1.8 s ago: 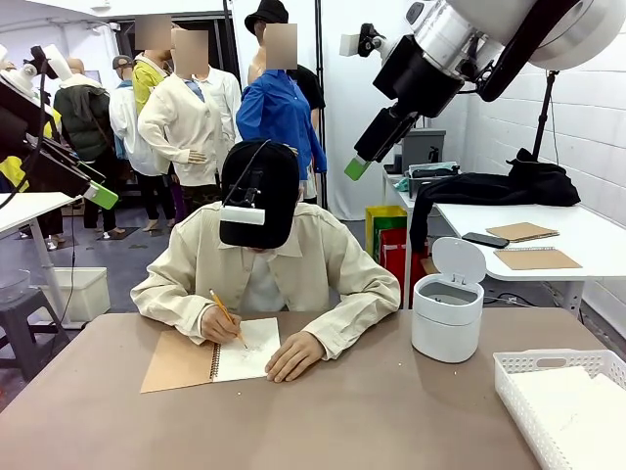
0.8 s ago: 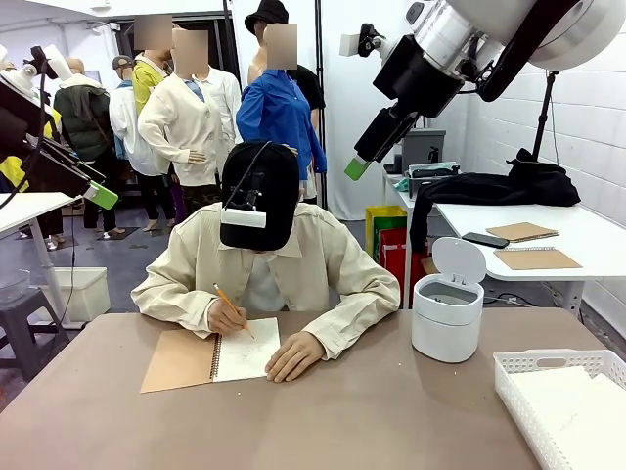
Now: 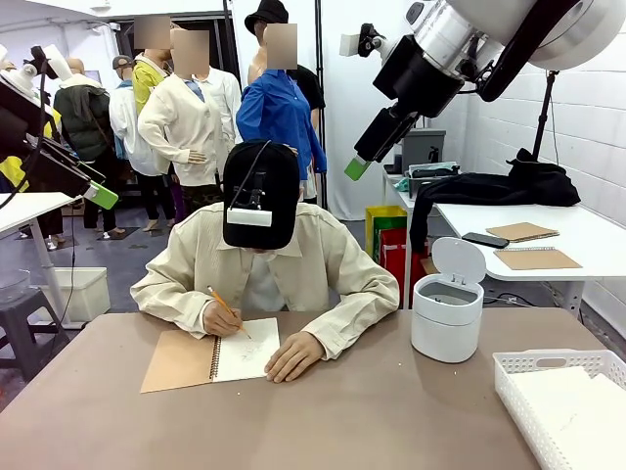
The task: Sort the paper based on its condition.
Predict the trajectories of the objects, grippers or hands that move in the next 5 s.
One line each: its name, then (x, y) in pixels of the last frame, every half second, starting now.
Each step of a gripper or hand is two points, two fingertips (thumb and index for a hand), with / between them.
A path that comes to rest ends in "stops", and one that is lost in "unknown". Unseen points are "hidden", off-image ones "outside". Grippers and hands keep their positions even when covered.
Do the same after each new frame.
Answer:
orange pencil: (229, 312) (219, 309) (197, 343) (197, 344) (194, 346) (183, 349) (186, 339) (188, 328) (189, 323) (187, 325) (184, 327)
spiral notebook with brown cover: (214, 355) (214, 355) (214, 355) (214, 355) (212, 357) (204, 365) stops
white paper sheet with pencil marks: (247, 350) (247, 350) (247, 350) (247, 346) (246, 347) (239, 359) (243, 355) (247, 351) (263, 342) (298, 326) (332, 310)
white paper sheet: hidden hidden hidden (247, 350) (245, 353) (235, 368) stops
hand on the left: (239, 317)/(241, 327) (232, 318)/(234, 328) (205, 349)/(209, 361) (205, 350)/(208, 364) (203, 351)/(203, 367) (193, 356)/(188, 373) (197, 345)/(191, 362) (200, 333)/(195, 352) (202, 326)/(197, 344) (200, 326)/(197, 341) (198, 326)/(196, 338)
hand on the right: (266, 368)/(268, 378) (266, 368)/(268, 378) (259, 352)/(264, 370) (267, 347)/(265, 354) (263, 340)/(267, 349) (266, 335)/(274, 348) (273, 333)/(277, 344) (280, 331)/(281, 341) (291, 326)/(290, 335) (308, 316)/(304, 326) (324, 306)/(319, 316)

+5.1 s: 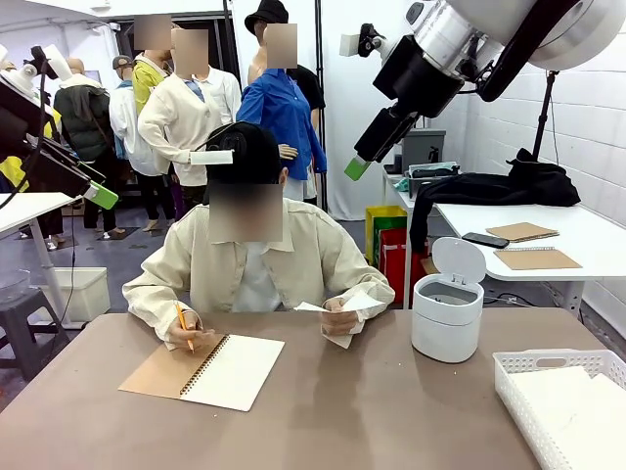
hand on the right: (328, 304)/(322, 314) (329, 304)/(322, 316) (333, 305)/(324, 319) (337, 309)/(326, 324) stops
robot's right gripper: (374, 160)/(350, 175) (374, 161)/(350, 175) (409, 210)/(376, 213) (437, 287)/(388, 276) (427, 296)/(377, 283) (413, 319)/(368, 293) (380, 338)/(345, 301) (363, 334)/(338, 291) (360, 333)/(336, 291) (349, 326)/(338, 306) (344, 316)/(343, 316)

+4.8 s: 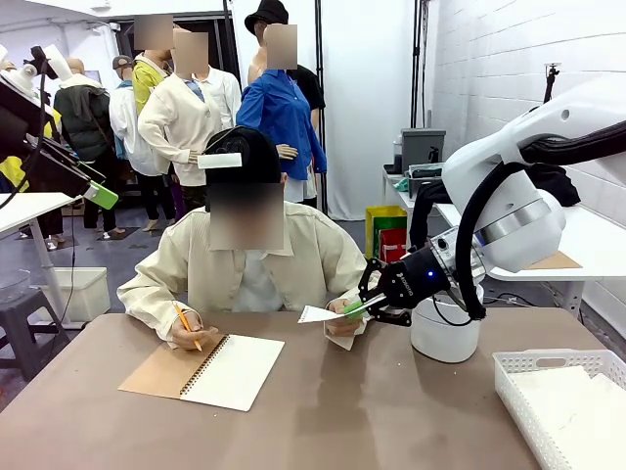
orange pencil: (188, 327) (188, 327) (185, 326) (200, 325) (218, 326) (225, 327) (225, 325) (221, 325) (215, 325) (210, 325) (203, 326)
white paper sheet with pencil marks: (344, 309) (348, 313) (367, 289) (422, 241) (481, 211) (508, 201) (527, 227) (575, 295) (599, 339) (599, 342) (591, 361)
white paper sheet: (235, 372) (235, 372) (235, 372) (234, 364) (233, 359) stops
hand on the left: (199, 328)/(202, 337) (199, 328)/(202, 337) (196, 329)/(201, 342) (207, 326)/(211, 338) (223, 326)/(224, 335) (230, 328)/(231, 337) (231, 328)/(231, 337) (227, 327)/(227, 336) (222, 326)/(222, 336) (215, 326)/(215, 336) (209, 327)/(208, 338)
hand on the right: (338, 310)/(327, 324) (333, 315)/(323, 330) (292, 340)/(287, 353) (268, 344)/(264, 356) (265, 342)/(262, 353) (261, 348)/(259, 358) stops
robot's right gripper: (345, 319)/(342, 313) (342, 311)/(341, 311) (351, 271)/(351, 271) (403, 233)/(403, 232) (479, 195)/(479, 195) (497, 195)/(496, 195) (510, 207)/(510, 207) (573, 294)/(572, 294) (598, 328)/(598, 328) (594, 331)/(593, 331) (580, 345)/(579, 345)

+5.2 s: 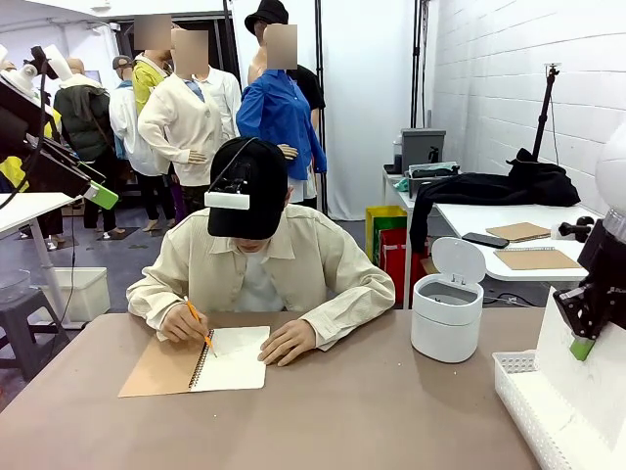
orange pencil: (201, 326) (221, 328) (215, 327) (205, 326) (213, 326) (230, 325) (233, 325) (228, 326) (201, 340) (182, 350) (186, 350)
white paper sheet with pencil marks: (590, 373) (602, 378) (587, 390) (577, 396) (572, 399) (572, 400) (574, 408) (578, 421) stops
hand on the left: (206, 328)/(205, 339) (228, 328)/(227, 339) (221, 327)/(220, 338) (211, 326)/(211, 338) (219, 327)/(219, 338) (237, 327)/(237, 337) (240, 326)/(239, 336) (235, 327)/(235, 338) (210, 341)/(210, 356) (194, 351)/(193, 369) (196, 349)/(196, 366)
hand on the right: (261, 348)/(259, 358) (261, 348)/(259, 358) (261, 348)/(259, 358) (261, 348)/(259, 358) (261, 348)/(259, 358) (261, 348)/(259, 358) (261, 348)/(259, 358) (261, 348)/(259, 358) (258, 350)/(255, 368) (255, 354)/(251, 374) (253, 356)/(248, 371)
robot's right gripper: (581, 357)/(581, 357) (595, 365)/(594, 365) (580, 378)/(579, 377) (565, 379)/(565, 379) (562, 384)/(561, 384) (562, 382)/(561, 382) (595, 390)/(566, 381) outside/(580, 358) (624, 310)/(573, 310) (619, 299)/(570, 299) (589, 287)/(548, 288)

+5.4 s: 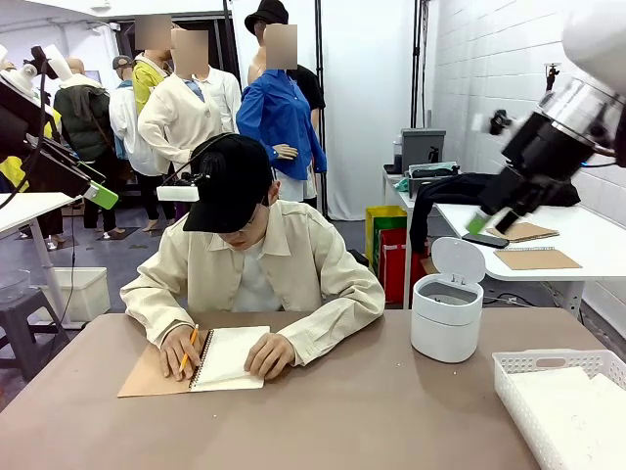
orange pencil: (189, 350) (189, 350) (189, 350) (189, 351) (190, 352) (191, 352) (190, 352) (190, 350) (189, 338) (188, 326) (184, 319)
white paper sheet: (233, 356) (233, 355) (233, 357) (233, 354) (234, 347) (238, 336) (247, 336) (252, 338) (239, 326) (225, 314) (250, 312)
hand on the left: (199, 348)/(199, 364) (199, 348)/(200, 364) (199, 348)/(200, 364) (199, 349)/(198, 366) (199, 350)/(198, 367) (199, 350)/(198, 368) (199, 352)/(196, 369) (198, 349)/(196, 366) (196, 334)/(201, 348) (194, 319)/(205, 330) (199, 318)/(209, 329)
hand on the right: (251, 358)/(246, 369) (247, 365)/(249, 372) (248, 365)/(243, 378) (248, 360)/(251, 368) (253, 353)/(261, 357) (262, 342)/(269, 347) (269, 338)/(276, 344) (277, 337)/(284, 345) (267, 324)/(271, 337) (256, 311)/(258, 328) (280, 314)/(272, 324)
robot's right gripper: (498, 233)/(470, 232) (410, 188)/(382, 184) (378, 184)/(356, 189) (374, 194)/(355, 202) (374, 191)/(355, 199) (374, 191)/(355, 199) (374, 191)/(355, 199) (367, 187)/(347, 196) stops

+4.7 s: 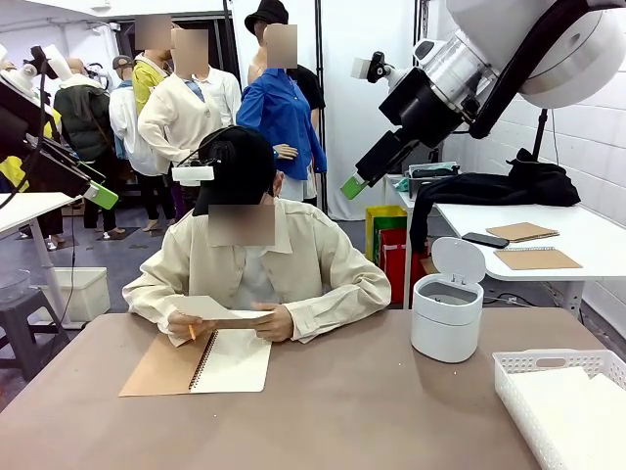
orange pencil: (188, 321) (183, 324) (180, 330) stops
white paper sheet: (219, 309) (286, 303) (321, 294) (321, 295) (323, 295) (328, 297) (330, 300) stops
hand on the left: (194, 313)/(206, 323) (196, 320)/(201, 332) (192, 323)/(192, 334) (191, 324)/(191, 336) (190, 325)/(190, 337) stops
hand on the right: (252, 305)/(253, 325) (299, 306)/(292, 315) (320, 297)/(313, 306) (321, 295)/(314, 305) (322, 293)/(314, 305) (323, 296)/(316, 307) (324, 299)/(317, 311) stops
robot's right gripper: (366, 185)/(345, 194) (366, 185)/(345, 194) (366, 185)/(345, 194) (366, 185)/(345, 194) (376, 201)/(351, 205) (416, 271)/(377, 264) (412, 293)/(368, 276) (401, 296)/(359, 273) (365, 314)/(333, 278) (351, 326)/(322, 287) (342, 322)/(322, 293)

